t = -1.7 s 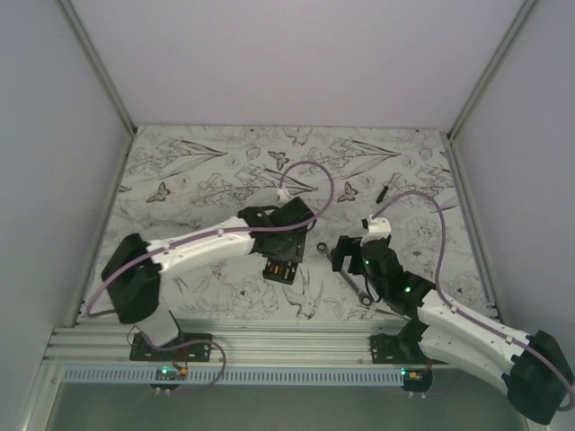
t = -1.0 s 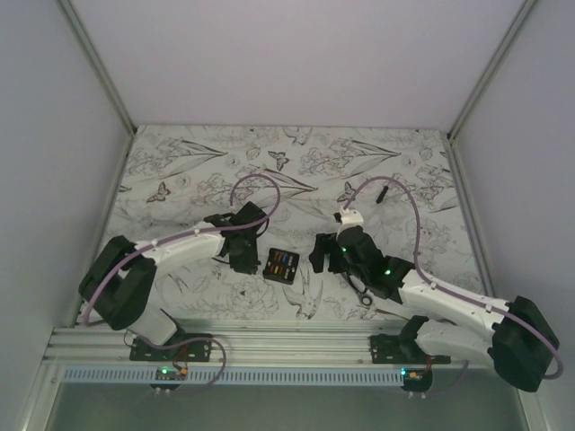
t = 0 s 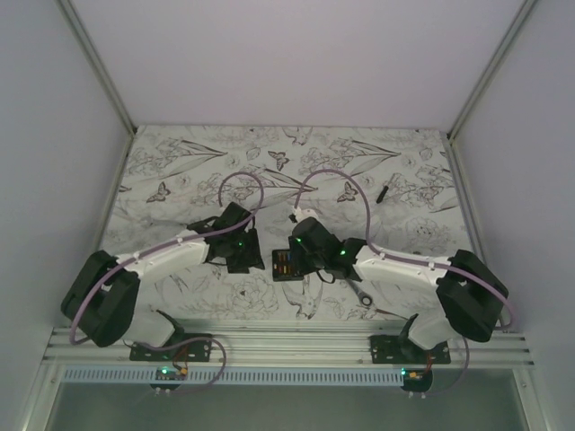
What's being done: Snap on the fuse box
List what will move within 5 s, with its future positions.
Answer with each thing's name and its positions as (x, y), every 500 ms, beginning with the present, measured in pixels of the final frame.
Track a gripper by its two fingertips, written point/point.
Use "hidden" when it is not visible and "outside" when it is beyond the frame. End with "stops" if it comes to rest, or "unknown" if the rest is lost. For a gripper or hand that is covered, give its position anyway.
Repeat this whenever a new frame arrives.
left gripper: (245, 273)/(264, 268) (232, 273)/(257, 268) (221, 274)/(251, 268) stops
right gripper: (294, 272)/(304, 273) (290, 270)/(300, 271) (286, 267)/(296, 269) (279, 258)/(291, 260) (335, 215)/(355, 224) (374, 197)/(393, 205) (377, 202)/(398, 207) (373, 211)/(392, 217) (374, 209)/(389, 215) (372, 211)/(383, 217) (367, 219)/(374, 224)

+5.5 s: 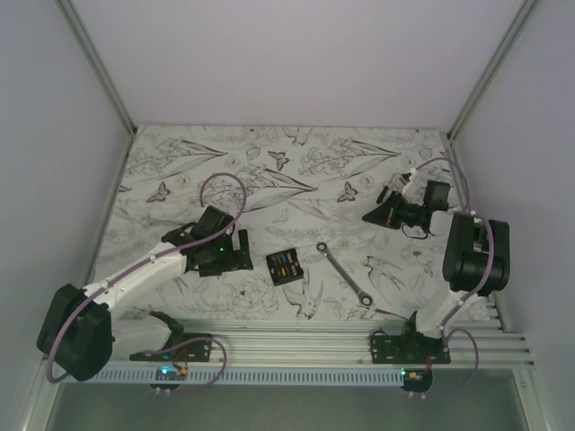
clear plastic fuse box cover: (356, 220) (313, 227) (281, 253) (281, 261) (283, 266) stops
left gripper: (220, 275)/(252, 269) (221, 273)/(252, 264) (226, 272)/(256, 261) (230, 272)/(259, 261) (232, 275)/(260, 265) (237, 272)/(265, 263) (242, 268)/(270, 261) (235, 266)/(263, 257) (219, 270)/(247, 256) (214, 274)/(243, 260) (224, 273)/(252, 263)
right gripper: (362, 218)/(366, 221) (320, 225)/(323, 227) (289, 247)/(291, 248) (288, 252)/(291, 255) (291, 258)/(294, 260) (292, 256)/(302, 258) (293, 255)/(311, 255) (283, 256)/(303, 259) (269, 271)/(291, 270) (266, 276)/(289, 273) (280, 269)/(300, 268)

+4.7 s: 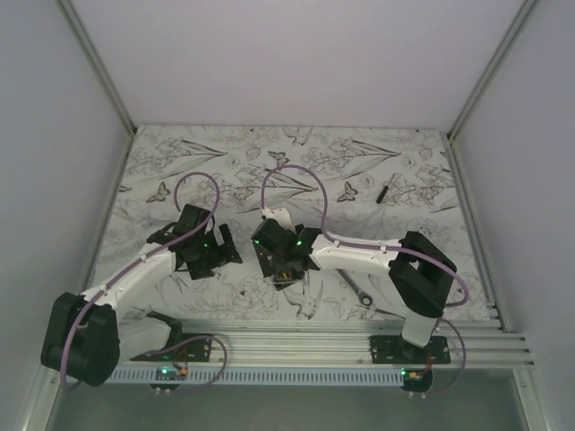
left gripper: (213, 276)/(242, 262) (233, 270)/(261, 264) (242, 274)/(262, 269) (248, 274)/(263, 270) (242, 269)/(264, 266) (236, 266)/(265, 264) (244, 268)/(267, 265) (254, 267)/(270, 264) (261, 267)/(271, 264) (261, 269)/(269, 266) (263, 272)/(270, 268)
right gripper: (266, 276)/(289, 273) (292, 264)/(309, 264) (303, 262)/(321, 260) (296, 265)/(314, 261) (303, 258)/(320, 256) (312, 253)/(329, 254) (303, 257)/(318, 262) (291, 259)/(303, 267) (289, 263)/(300, 269) (290, 262)/(299, 267) (287, 255)/(296, 259)

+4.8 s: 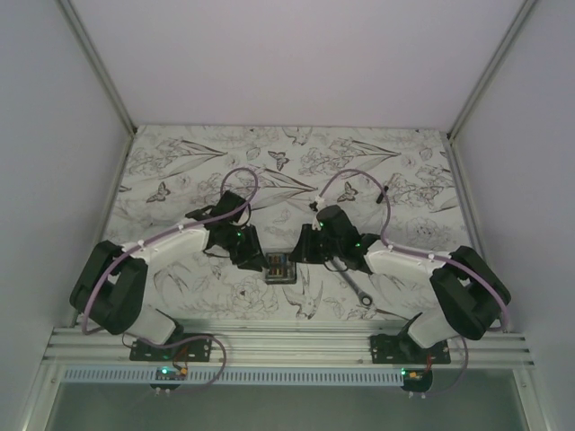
right gripper: (289, 259)/(297, 262) (283, 248)/(293, 252) (288, 255)/(296, 259) (289, 258)/(297, 262) (290, 262)/(298, 267) (291, 266)/(299, 271) (289, 268)/(298, 272) (283, 265)/(294, 269) (284, 267)/(296, 273) (286, 271)/(299, 276) (287, 271)/(298, 276)

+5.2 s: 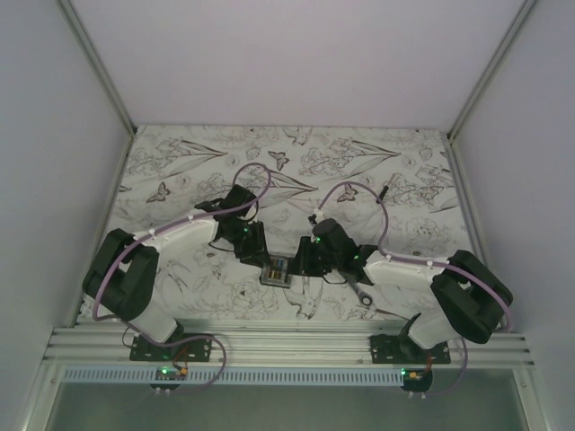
left gripper: (262, 268)/(270, 264) (260, 265)/(269, 263) (259, 266)/(268, 263) (259, 266)/(268, 262) (260, 264)/(269, 261) (262, 265)/(271, 261) (264, 266)/(273, 261) (261, 270)/(272, 264) (259, 274)/(271, 267) stops

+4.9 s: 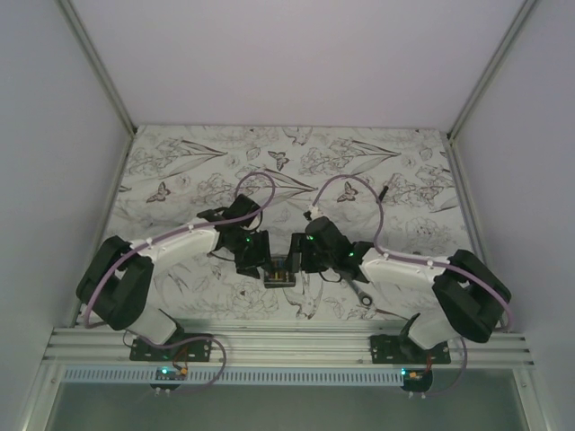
left gripper: (259, 278)/(273, 271) (259, 281)/(274, 274) (261, 284)/(276, 277) (265, 284)/(282, 277) (250, 284)/(273, 276) (229, 281)/(256, 269) (223, 282)/(251, 269) (235, 280)/(256, 270) (260, 274)/(269, 268) stops
right gripper: (287, 268)/(303, 272) (287, 274)/(305, 278) (284, 276)/(300, 280) (286, 275)/(303, 278) (278, 274)/(300, 275) (268, 278)/(294, 276) (261, 281)/(290, 278) (269, 277)/(295, 276) (288, 264)/(307, 266) stops

